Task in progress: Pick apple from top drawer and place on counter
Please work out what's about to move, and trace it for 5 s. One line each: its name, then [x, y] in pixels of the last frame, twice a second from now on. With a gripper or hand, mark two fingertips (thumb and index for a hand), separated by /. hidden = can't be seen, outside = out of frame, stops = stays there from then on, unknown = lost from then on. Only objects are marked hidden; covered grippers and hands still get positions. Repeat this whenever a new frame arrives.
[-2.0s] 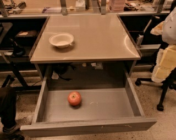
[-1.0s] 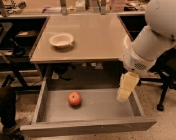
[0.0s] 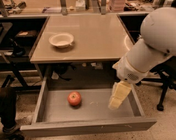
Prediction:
robot gripper: [112, 108]/[113, 67] [97, 105]/[102, 66] [90, 105]/[97, 68] [82, 104]/[92, 70] [77, 102]/[90, 71] [72, 102]/[87, 73] [66, 105]/[82, 77] [60, 106]/[79, 79] [60, 109]/[78, 82] [61, 111]/[78, 88] [62, 109]/[76, 89]
human hand: outside outside outside [2, 89]/[9, 83] outside outside outside outside [0, 85]/[2, 81] [2, 85]/[9, 78] outside

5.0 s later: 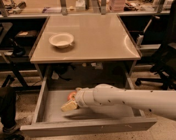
red apple: [75, 99] [71, 101] [72, 102] [73, 100] [76, 91] [79, 84] [81, 82] [86, 71] [91, 60] [92, 49] [92, 41]
robot gripper: [62, 109]/[76, 89] [63, 105]/[72, 93] [63, 105]/[72, 94] [64, 102]/[73, 92] [67, 92]/[76, 83] [70, 85]/[78, 77] [71, 83]/[80, 75] [76, 72]/[85, 64] [81, 60]/[90, 52] [82, 49]/[91, 41] [83, 40]/[92, 33]

